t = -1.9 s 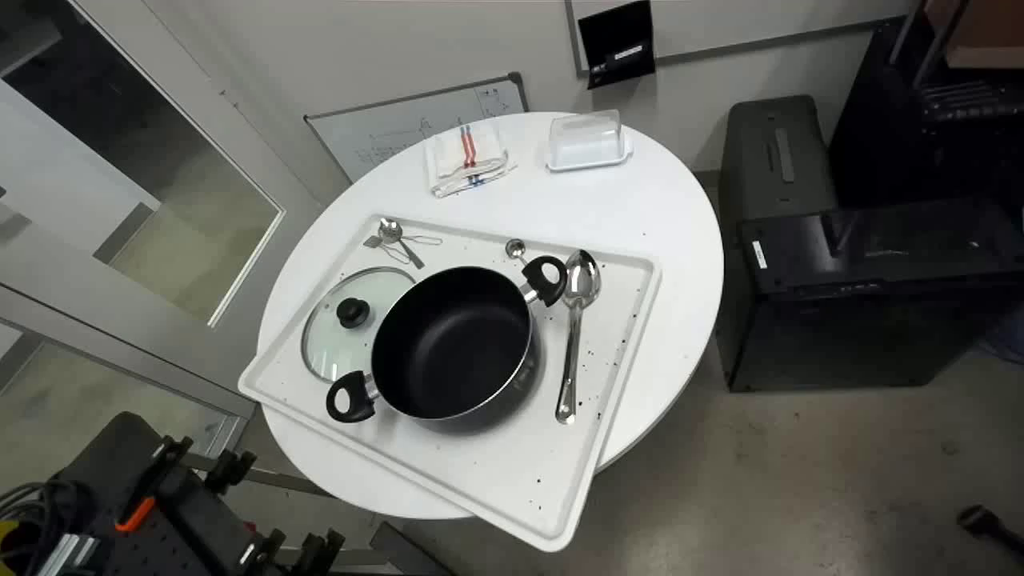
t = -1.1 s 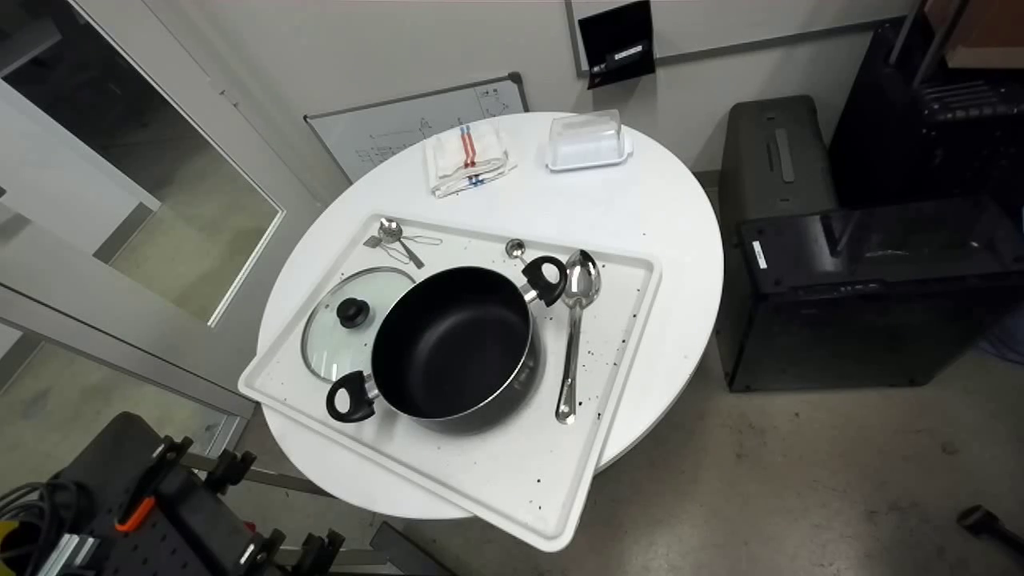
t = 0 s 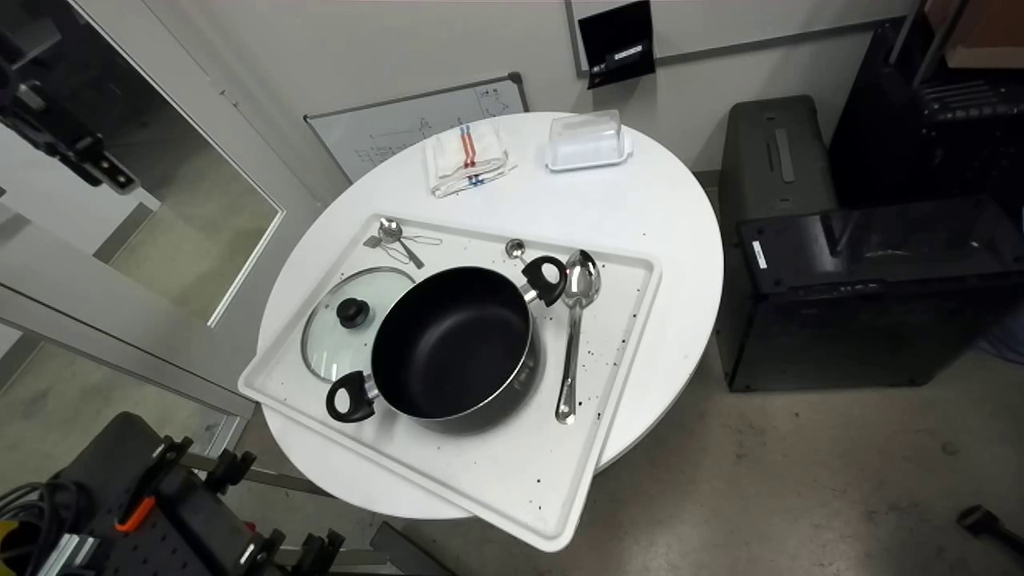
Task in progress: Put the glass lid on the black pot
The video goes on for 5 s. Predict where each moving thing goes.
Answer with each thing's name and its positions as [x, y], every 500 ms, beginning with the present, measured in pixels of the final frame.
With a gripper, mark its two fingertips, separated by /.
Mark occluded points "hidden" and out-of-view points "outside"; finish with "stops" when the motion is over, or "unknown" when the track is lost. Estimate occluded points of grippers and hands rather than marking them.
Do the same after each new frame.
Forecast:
glass lid with black knob: [363, 326] [363, 326] [363, 326] [363, 326] [363, 326] [363, 326] [363, 326] [360, 325] [355, 323] [350, 320] [335, 313]
gripper: [138, 189]/[112, 183] [234, 247]/[201, 241] [291, 278]/[255, 271] [321, 292]/[287, 284] [342, 302]/[309, 295] [355, 314]/[323, 308] [361, 318]/[331, 312] [357, 319]/[340, 317] [357, 319]/[340, 316] [350, 315]/[333, 312] [332, 305]/[314, 304]

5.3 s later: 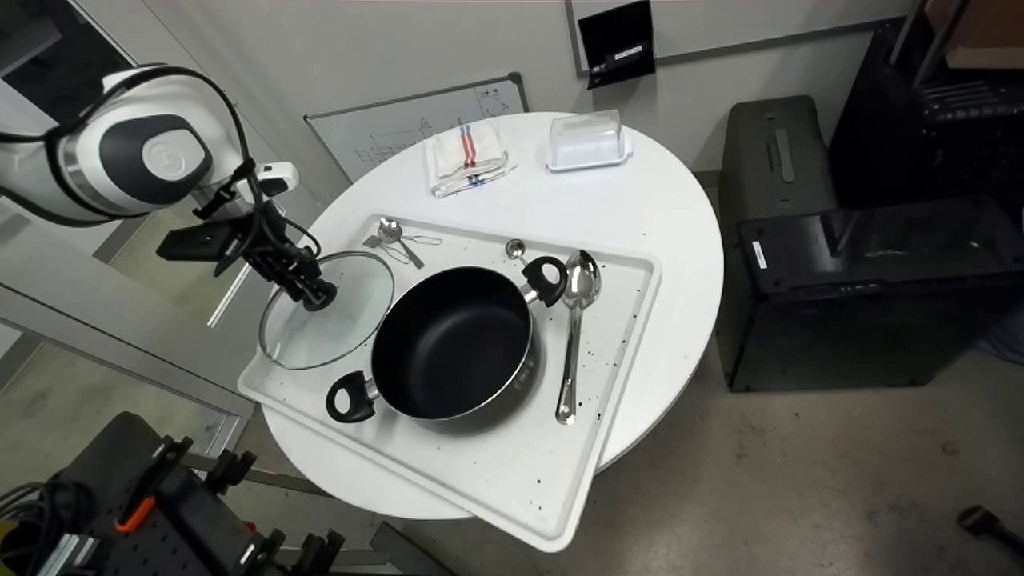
glass lid with black knob: [326, 309] [317, 303] [307, 297] [328, 297] [362, 307] [386, 327] [405, 338] [421, 341] [435, 342] [443, 340] [445, 341]
gripper: [323, 301]/[304, 300] [306, 290]/[287, 289] [297, 286]/[278, 285] [317, 287]/[298, 282] [350, 299]/[332, 290] [375, 321]/[358, 308] [392, 333]/[375, 318] [408, 339]/[392, 323] [423, 339]/[408, 323] [430, 336]/[415, 320] [432, 338]/[417, 322]

